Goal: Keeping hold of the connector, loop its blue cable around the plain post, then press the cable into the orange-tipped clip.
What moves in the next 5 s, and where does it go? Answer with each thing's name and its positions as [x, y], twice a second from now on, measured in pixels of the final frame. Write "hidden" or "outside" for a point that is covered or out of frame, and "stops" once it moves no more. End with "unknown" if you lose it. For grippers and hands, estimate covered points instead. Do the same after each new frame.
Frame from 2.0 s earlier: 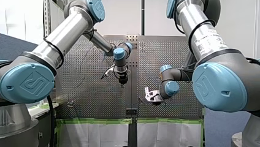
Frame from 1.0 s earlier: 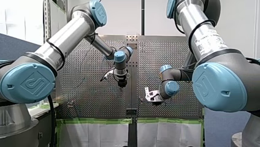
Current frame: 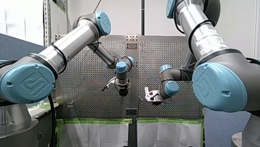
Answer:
robot's left gripper: [125, 97] [125, 103] [125, 108] [125, 114] [124, 120] [124, 120] [123, 121] [122, 125] [123, 122] [122, 121] [123, 114]

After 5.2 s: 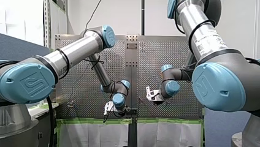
blue cable with connector: [150, 103] [151, 102] [152, 102] [154, 102] [154, 102] [155, 102] [155, 103] [156, 104] stops
robot's left gripper: [123, 113] [123, 111] [128, 109] [127, 108] [126, 106] [128, 104] [130, 104] [130, 105] [129, 105] [131, 104] [132, 104]
robot's right gripper: [156, 101] [159, 101] [162, 101] [165, 102] [166, 102] [166, 102] [168, 101] [168, 105] [170, 104] stops

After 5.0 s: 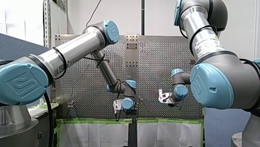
blue cable with connector: [158, 103] [158, 103] [158, 103] [157, 103] [156, 104] [155, 103] [153, 101] [152, 100] [152, 101] [154, 102] [156, 103]
robot's left gripper: [132, 104] [131, 104] [131, 105] [131, 103] [130, 105] [131, 105] [129, 106] [129, 109] [128, 111] [127, 110] [129, 106]
robot's right gripper: [171, 103] [171, 103] [171, 102] [169, 101] [168, 103] [165, 103] [158, 99] [156, 95] [158, 100] [164, 102] [166, 102]

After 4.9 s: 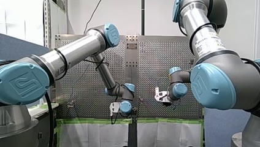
blue cable with connector: [156, 103] [157, 103] [155, 102] [154, 102] [152, 101] [151, 101] [153, 102] [155, 103] stops
robot's left gripper: [128, 107] [129, 106] [127, 106] [125, 107] [124, 108] [124, 110] [124, 110] [126, 107] [127, 105] [127, 104] [129, 102]
robot's right gripper: [166, 103] [167, 102] [166, 101] [160, 100] [158, 98] [156, 100] [161, 103] [165, 103] [166, 102] stops

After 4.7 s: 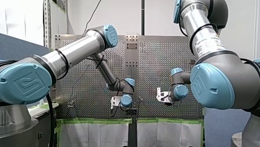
robot's left gripper: [128, 103] [130, 102] [131, 102] [131, 104] [132, 103] [131, 103] [131, 101] [131, 101] [131, 100] [129, 98] [129, 98]
robot's right gripper: [168, 102] [168, 101] [167, 100] [166, 102] [167, 100] [168, 102] [167, 99] [165, 97] stops

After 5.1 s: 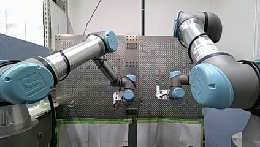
robot's left gripper: [129, 98] [128, 99] [129, 98] [128, 101] [128, 107] [135, 103] [139, 103] [139, 102] [139, 101] [138, 97] [136, 89]

